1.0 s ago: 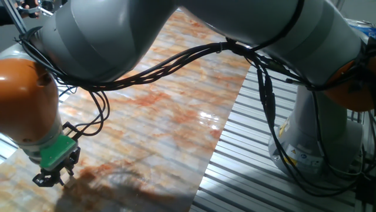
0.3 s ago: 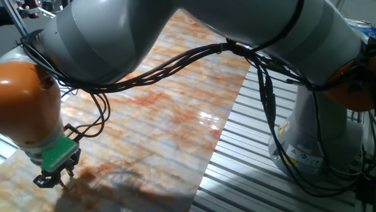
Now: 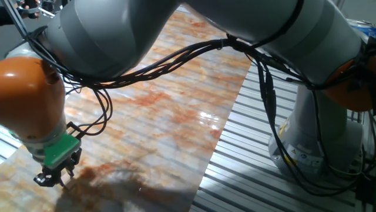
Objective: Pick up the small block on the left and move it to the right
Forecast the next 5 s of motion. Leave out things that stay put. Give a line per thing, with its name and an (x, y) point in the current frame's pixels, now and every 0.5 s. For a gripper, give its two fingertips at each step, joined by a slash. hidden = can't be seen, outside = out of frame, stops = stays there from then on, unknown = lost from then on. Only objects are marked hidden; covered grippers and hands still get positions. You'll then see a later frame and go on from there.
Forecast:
gripper: (58, 183)/(67, 176) (57, 184)/(67, 176) (53, 186)/(69, 173) (47, 182)/(63, 169) (47, 162)/(57, 154) (49, 136)/(57, 130) (63, 111)/(63, 111) (79, 105)/(79, 105) (87, 104)/(87, 104) (97, 103)/(97, 103) (93, 103)/(93, 103)

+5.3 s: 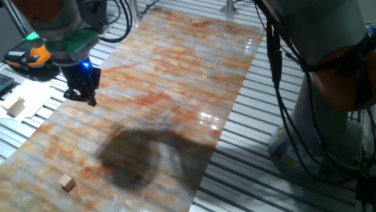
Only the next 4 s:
gripper: (93, 103)/(93, 103) (94, 103)/(94, 103) (95, 104)/(95, 104) (99, 104)/(99, 104) (103, 105)/(103, 105) stops

